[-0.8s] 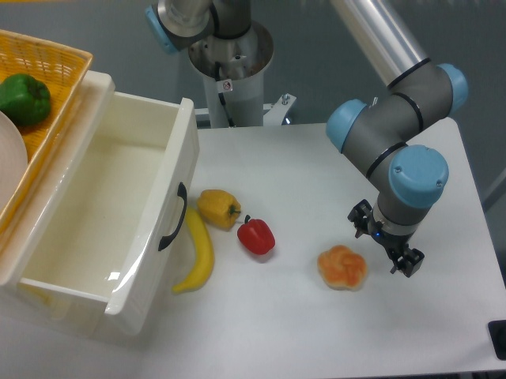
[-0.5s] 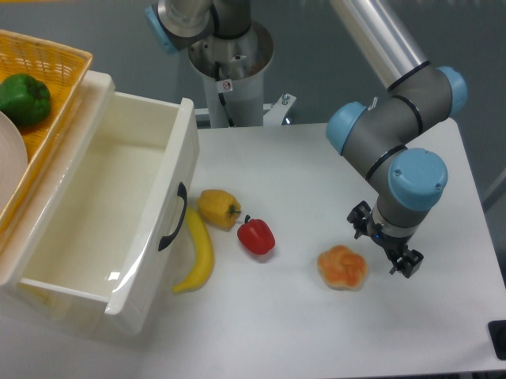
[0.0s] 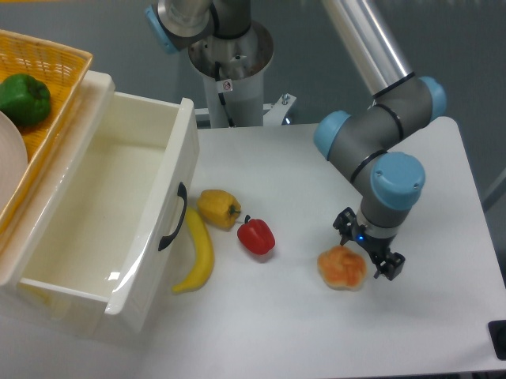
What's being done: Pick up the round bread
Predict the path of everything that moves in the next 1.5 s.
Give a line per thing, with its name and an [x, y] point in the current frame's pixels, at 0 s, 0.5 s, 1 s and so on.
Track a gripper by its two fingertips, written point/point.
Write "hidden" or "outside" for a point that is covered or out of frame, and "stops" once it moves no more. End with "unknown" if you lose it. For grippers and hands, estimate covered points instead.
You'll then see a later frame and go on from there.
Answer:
round orange bread roll: [342, 268] [342, 268] [342, 269] [354, 272]
gripper: [377, 274]/[345, 244] [366, 272]/[335, 244] [358, 268]/[340, 252] [359, 264]/[356, 261]

